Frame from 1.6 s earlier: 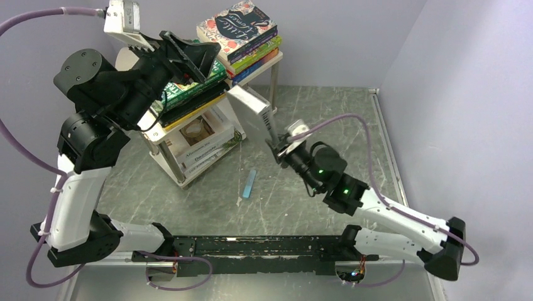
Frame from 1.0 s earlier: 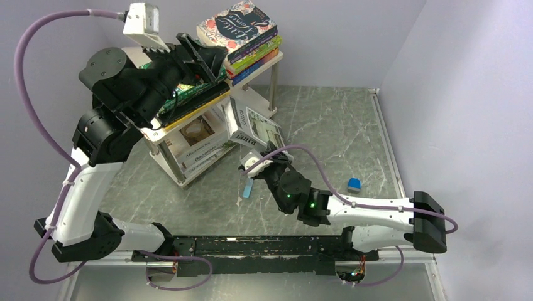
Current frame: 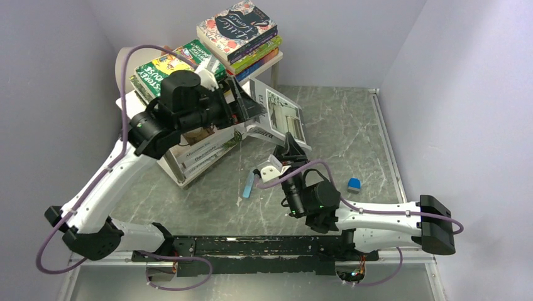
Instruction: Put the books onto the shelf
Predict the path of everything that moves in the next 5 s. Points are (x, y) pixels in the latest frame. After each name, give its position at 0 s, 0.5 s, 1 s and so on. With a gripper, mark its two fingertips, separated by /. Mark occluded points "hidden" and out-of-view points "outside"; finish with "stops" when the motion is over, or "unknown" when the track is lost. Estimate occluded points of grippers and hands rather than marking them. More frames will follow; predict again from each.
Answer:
grey book with photo cover: (277, 114) (271, 99) (265, 83) (260, 68) (264, 62) (268, 69) (272, 80) (268, 97) (261, 119) (245, 132) (212, 127)
robot's left gripper: (245, 117)/(265, 110) (261, 114)/(266, 112) (248, 93)/(252, 92) (239, 69)/(243, 68) (246, 66)/(250, 65) (248, 70)/(251, 69) (252, 82)/(256, 80) (234, 82)/(249, 76) (184, 68)/(205, 64) (171, 86)/(193, 84) (158, 94)/(180, 92)
robot's right gripper: (281, 135)/(286, 132) (277, 139)/(287, 133) (268, 152)/(294, 134) (281, 124)/(302, 121) (297, 116)/(296, 114) (313, 99)/(303, 102) (312, 91)/(305, 94) (310, 100)/(305, 102) (299, 131)/(297, 134) (284, 127)/(283, 130) (245, 119)/(245, 122)

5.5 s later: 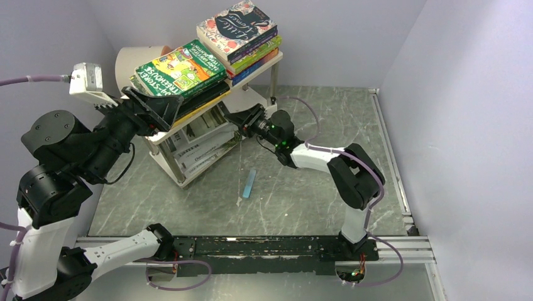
robot's left gripper: (159, 97)/(181, 94) (159, 97)/(181, 94) (161, 98)/(183, 95) (153, 115)/(178, 116) (105, 149)/(136, 145) (86, 155)/(118, 150) (94, 156)/(126, 152) (98, 155)/(130, 150) stops
robot's right gripper: (225, 116)/(226, 119) (221, 114)/(226, 121) (218, 107)/(234, 112) (242, 113)/(264, 115) (299, 134)/(326, 138) (322, 125)/(350, 130) (320, 129)/(348, 133) (315, 132)/(342, 134) (312, 131)/(339, 133) (308, 132)/(336, 133) (314, 129)/(342, 131)

